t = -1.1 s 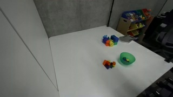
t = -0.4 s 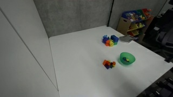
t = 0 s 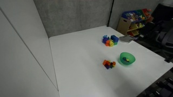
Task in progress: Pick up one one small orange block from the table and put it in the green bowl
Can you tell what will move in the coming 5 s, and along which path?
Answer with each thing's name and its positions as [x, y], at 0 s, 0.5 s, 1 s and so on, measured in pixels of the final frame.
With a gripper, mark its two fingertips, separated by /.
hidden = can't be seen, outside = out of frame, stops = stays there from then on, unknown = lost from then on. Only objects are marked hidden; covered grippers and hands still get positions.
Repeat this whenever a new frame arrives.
small orange block: [114, 63] [114, 63] [114, 63] [114, 63] [114, 63] [114, 63] [114, 63] [114, 63] [114, 58] [119, 52] [123, 51]
gripper: [148, 37]/[140, 41] [137, 43]/[130, 47] [130, 50]/[123, 54] [126, 56]/[119, 60] [123, 60]/[116, 64] [120, 61]/[114, 64] [119, 61]/[112, 64] [116, 63]/[113, 64] [115, 59]/[112, 60] [120, 51]/[117, 52] [129, 45]/[124, 47]

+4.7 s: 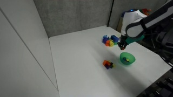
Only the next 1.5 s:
small orange block: [123, 48] [123, 53] [124, 57] [124, 60]
gripper: [124, 48]/[121, 50] [132, 42]/[125, 44] [137, 36]/[128, 38] [144, 31]/[136, 34]

